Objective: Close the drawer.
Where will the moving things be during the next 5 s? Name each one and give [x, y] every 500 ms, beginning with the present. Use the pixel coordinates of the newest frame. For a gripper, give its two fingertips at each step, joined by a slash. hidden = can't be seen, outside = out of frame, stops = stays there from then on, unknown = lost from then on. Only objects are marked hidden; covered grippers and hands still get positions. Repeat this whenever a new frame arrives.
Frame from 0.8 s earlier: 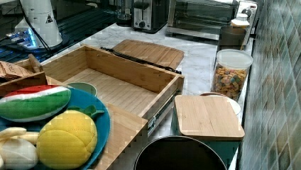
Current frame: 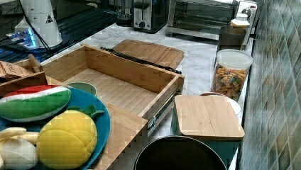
wooden drawer with black handle: [111, 86] [111, 86] [111, 86] [111, 86] [111, 86] [111, 86] [111, 86] [111, 86] [103, 92] [93, 99] [82, 106]
black robot gripper: outside outside outside outside outside [153, 57]/[156, 57] [148, 60]/[151, 59] [142, 62]/[145, 61] [134, 67]/[137, 66] [125, 73]/[127, 71] [115, 79]/[117, 78]

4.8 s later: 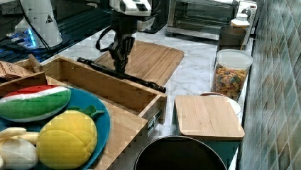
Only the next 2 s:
wooden drawer with black handle: [87, 103] [75, 111] [64, 120] [59, 123] [59, 123]
black robot gripper: [119, 76]/[122, 75] [108, 84]/[111, 83] [97, 93]/[100, 91] [92, 96]/[95, 95] [91, 96]/[95, 95]

